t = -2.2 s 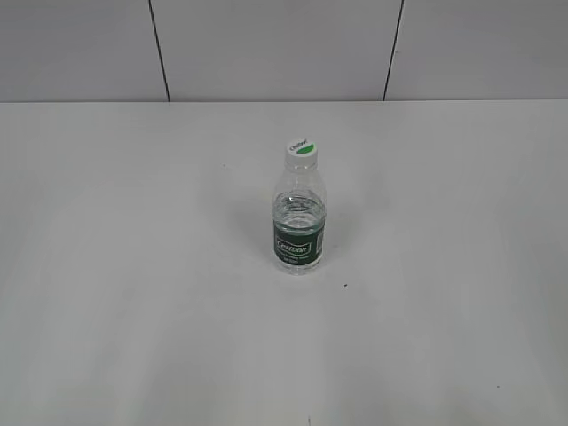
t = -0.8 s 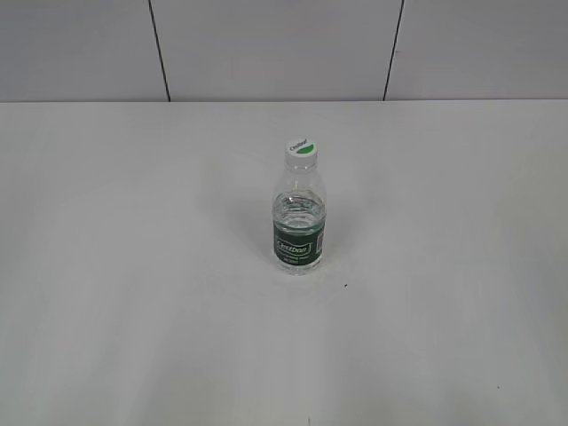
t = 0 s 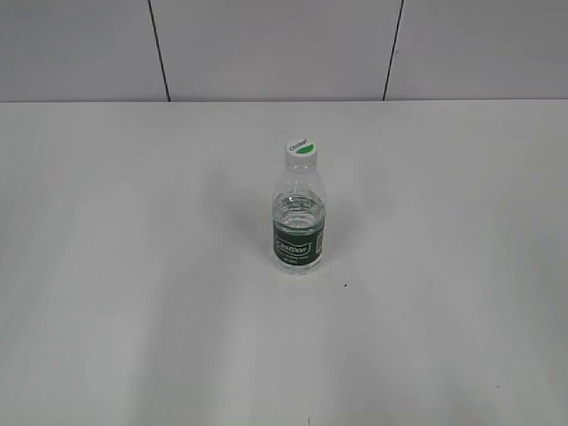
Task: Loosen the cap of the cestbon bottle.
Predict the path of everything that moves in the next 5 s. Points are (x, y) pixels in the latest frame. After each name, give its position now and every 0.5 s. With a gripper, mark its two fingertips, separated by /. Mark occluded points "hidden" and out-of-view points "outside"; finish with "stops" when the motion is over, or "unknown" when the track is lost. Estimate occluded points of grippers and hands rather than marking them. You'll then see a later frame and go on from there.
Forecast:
robot's left gripper: outside outside outside (56, 132)/(99, 152) (160, 191)/(188, 223) (202, 200)/(219, 239) (245, 207)/(261, 244) (282, 207)/(299, 243) (301, 209)/(318, 246) (304, 209)/(319, 243) (309, 212)/(320, 238)

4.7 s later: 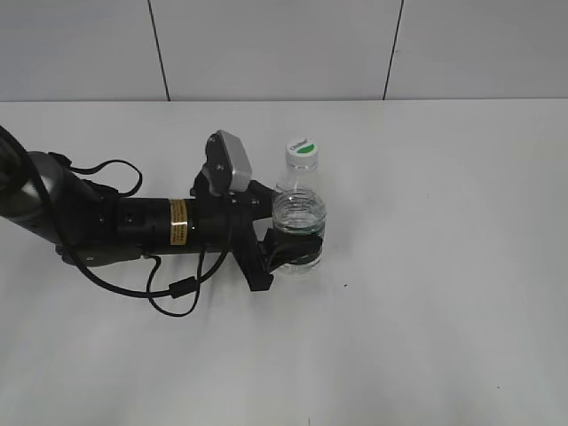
robot's right gripper: outside outside outside outside outside (500, 123)/(541, 116) (343, 96)/(380, 85) (299, 139)/(336, 128) (288, 149)/(324, 139) (284, 156)/(317, 143) (288, 161)/(320, 148)

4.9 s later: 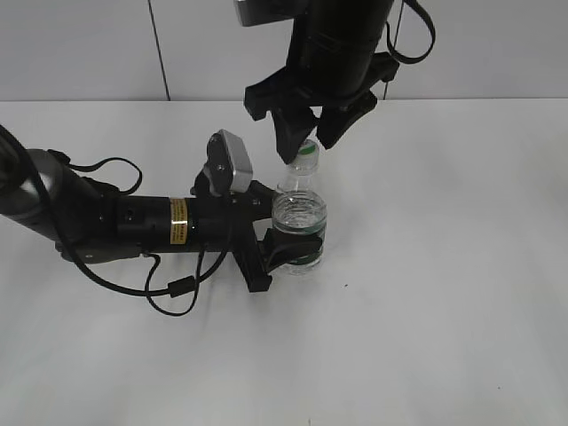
robot's right gripper: (288, 157)/(320, 144) (281, 166)/(310, 154) (291, 174)/(315, 163) (297, 178)/(308, 159) (317, 173)/(301, 152) (319, 171)/(295, 153) (314, 163)/(288, 148) (313, 161)/(285, 149) (305, 152)/(277, 141) (298, 157)/(269, 152) (298, 167)/(269, 171)

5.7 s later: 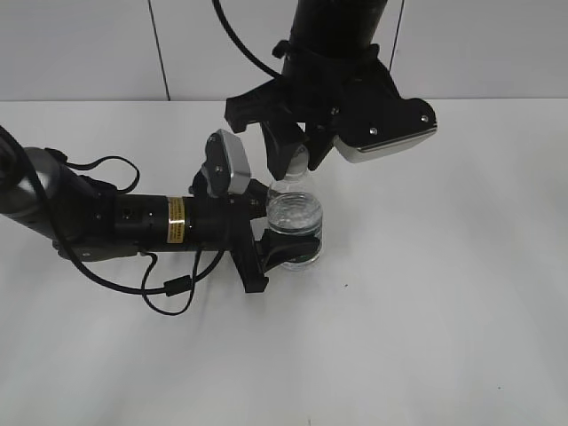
white and green bottle cap: (294, 157) (294, 157) (286, 152) (289, 153) (290, 153) (292, 152) (294, 153) (292, 145) (335, 106) (440, 94) (512, 177)
robot's right gripper: (297, 166)/(272, 174) (298, 165)/(273, 174) (291, 179)/(244, 174) (279, 148)/(249, 103) (256, 105)/(298, 88) (273, 157)/(316, 142) (283, 159)/(307, 149) (283, 151)/(297, 133) (296, 90)/(314, 72) (443, 95)/(466, 83) (499, 182)/(523, 175)

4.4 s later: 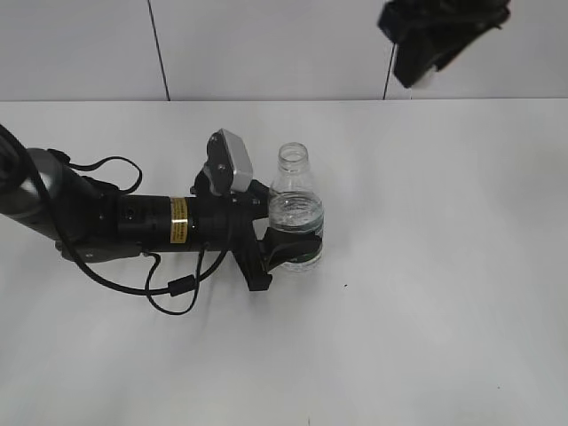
white and green bottle cap: (421, 75) (517, 168) (467, 202) (454, 229) (450, 233) stops
robot's left gripper: (308, 214)/(319, 240) (308, 214)/(319, 240) (309, 214)/(319, 240) (309, 214)/(319, 240) (307, 214)/(319, 241) (291, 215)/(305, 251) (231, 203)/(240, 238) (118, 123)/(150, 153) outside/(33, 178) outside/(21, 244) outside
robot's right gripper: (406, 77)/(428, 64) (506, 174)/(530, 166) (455, 211)/(476, 205) (442, 232)/(462, 227) (430, 235)/(472, 224) (440, 219)/(482, 208) (456, 191)/(501, 180) (499, 145)/(549, 127) outside (554, 162)/outside outside

